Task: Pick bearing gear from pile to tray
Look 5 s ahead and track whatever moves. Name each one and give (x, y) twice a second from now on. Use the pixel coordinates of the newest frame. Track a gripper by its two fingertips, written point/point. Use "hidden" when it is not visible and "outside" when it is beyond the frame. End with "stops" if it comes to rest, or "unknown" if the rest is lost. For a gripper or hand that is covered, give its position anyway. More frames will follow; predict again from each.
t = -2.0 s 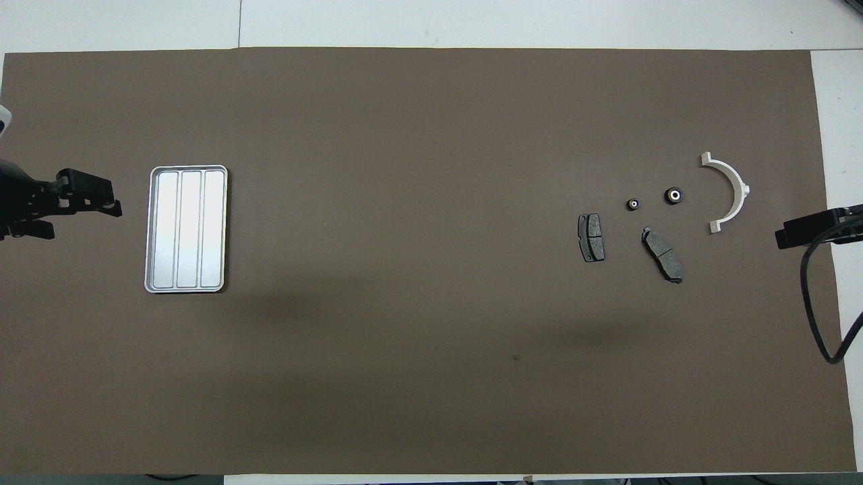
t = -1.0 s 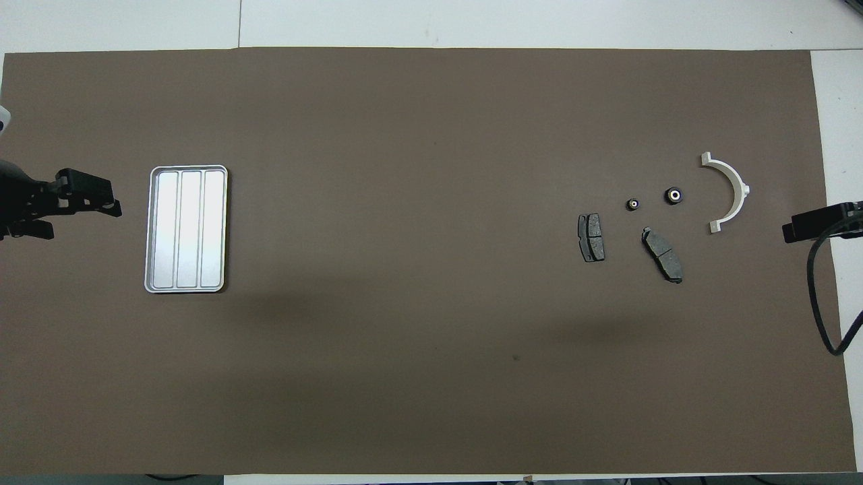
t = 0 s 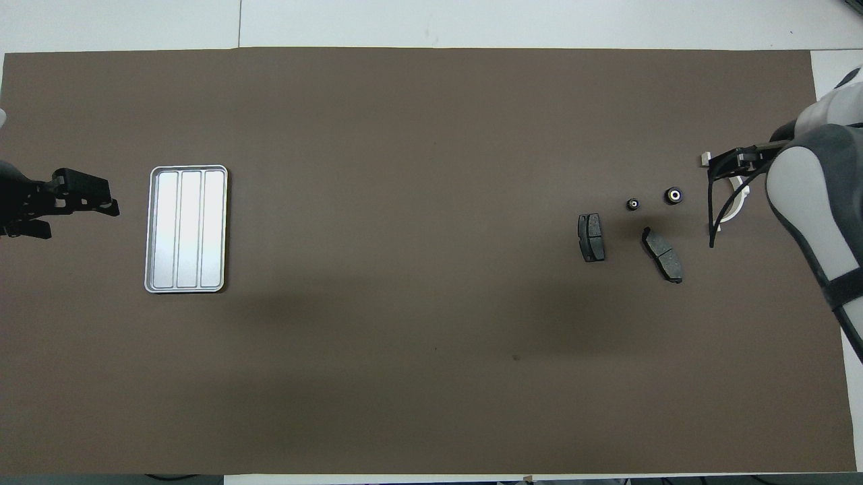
robot's right gripper: (767, 172)/(711, 176) (722, 182)/(674, 186) (702, 180)/(656, 186) (695, 180)/(652, 186) (692, 187)/(650, 194) (691, 192)/(650, 200) (683, 195)/(655, 200) (678, 196)/(662, 199) (681, 181)/(663, 185) (606, 160)/(584, 162) (476, 231)/(453, 231)

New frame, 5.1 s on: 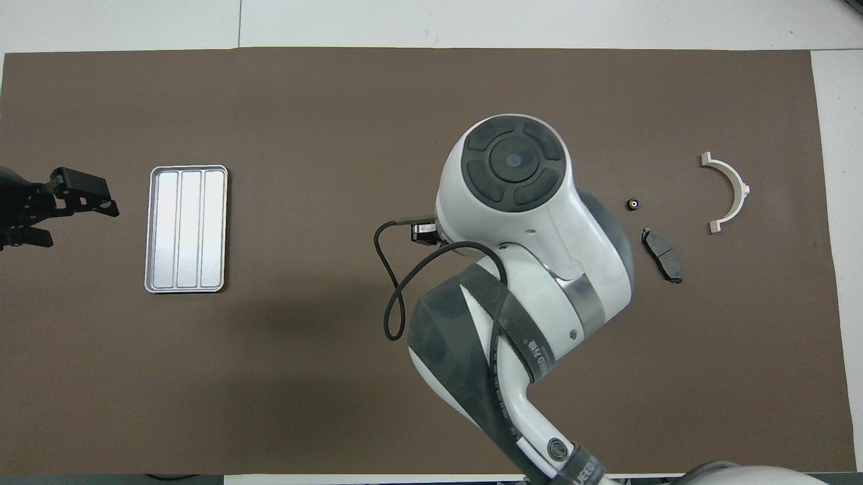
robot's left gripper: (110, 209)/(47, 237) (123, 208)/(63, 238) (150, 215)/(92, 244) (165, 217)/(110, 246) (171, 220)/(117, 249) (194, 223)/(142, 251) (212, 225)/(160, 253) (285, 231)/(237, 263) (394, 256)/(348, 283) (437, 257)/(395, 280) (434, 264)/(397, 284)
robot's right gripper: (471, 240)/(448, 240) (442, 278)/(421, 278) (422, 284)/(403, 285) (425, 286)/(407, 286) (427, 283)/(409, 284) (429, 284)/(411, 284) (443, 281)/(401, 281) (507, 218)/(459, 216) (646, 172)/(595, 178) (689, 176)/(640, 184) (668, 182)/(627, 189)

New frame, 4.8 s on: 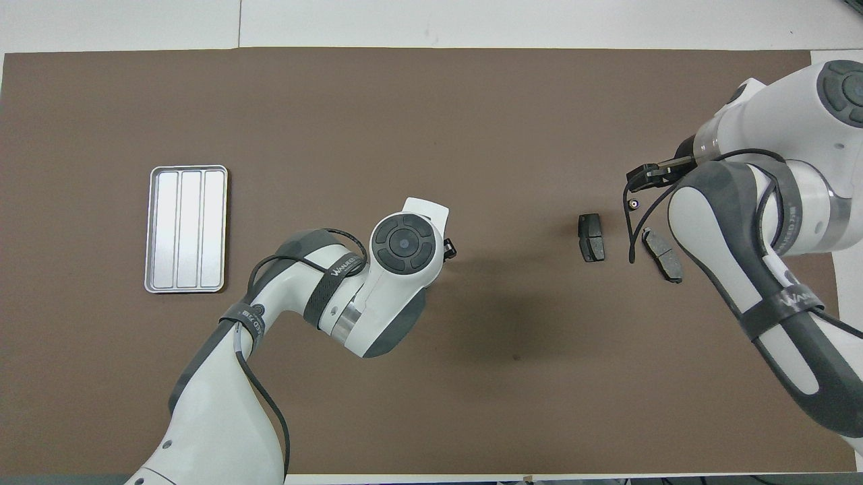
robot's left gripper: (435, 259)/(397, 280) (438, 271)/(400, 291) (438, 277)/(413, 291) (427, 274)/(412, 282) (350, 240)/(333, 249) (231, 218)/(213, 225) (192, 232)/(175, 237) (206, 253)/(190, 258) (209, 258)/(192, 263) (216, 251)/(178, 261) (203, 217)/(163, 229)
robot's right gripper: (675, 179)/(631, 186) (668, 187)/(629, 194) (663, 193)/(625, 199) (653, 196)/(619, 202) (647, 199)/(616, 205) (645, 199)/(613, 205) (633, 202)/(622, 204) (631, 199)/(620, 202) (594, 186)/(581, 188) (473, 240)/(459, 241) (418, 284)/(405, 284)

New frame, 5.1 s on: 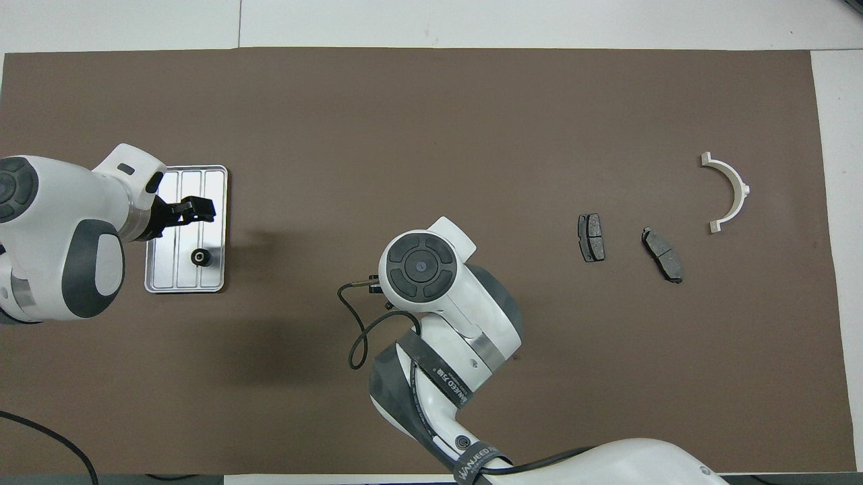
robot's left gripper: (207, 215)/(160, 229) (232, 211)/(186, 230) (281, 216)/(236, 238) (300, 224)/(255, 246) (355, 239)/(312, 264) (427, 260)/(386, 285) (433, 276)/(394, 298) (430, 276)/(392, 297) (426, 277)/(398, 293) (417, 281)/(407, 287) (338, 252)/(327, 259)
robot's right gripper: (418, 286)/(405, 286) (414, 284)/(402, 285) (417, 284)/(405, 285) (434, 279)/(395, 279) (515, 209)/(456, 205) (655, 167)/(590, 174) (683, 174)/(620, 183) (690, 196)/(628, 205) (803, 188)/(732, 188) (830, 200)/(755, 198) (843, 202)/(766, 199)

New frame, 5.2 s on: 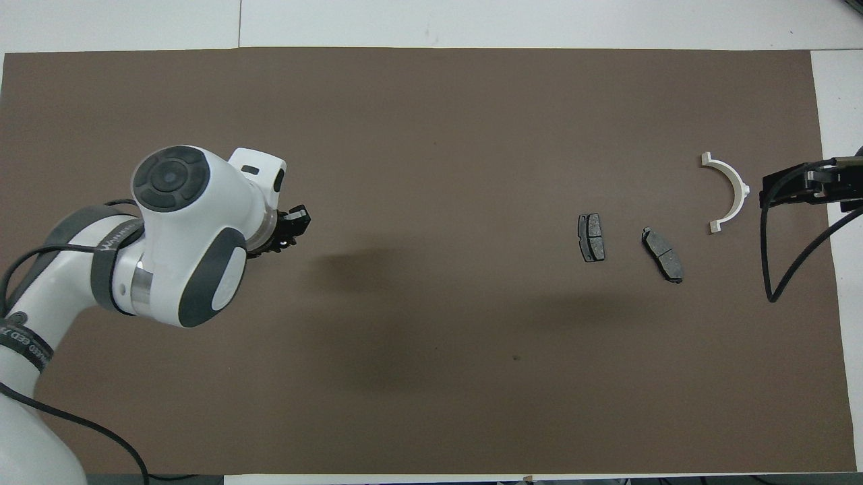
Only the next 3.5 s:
robot's left gripper: (291, 238)/(279, 244) (191, 212)/(179, 217) (191, 209)/(180, 213) (185, 208)/(174, 212) (194, 206)/(171, 215) (160, 187)/(110, 207) (80, 214)/(13, 241) (83, 222)/(10, 239)

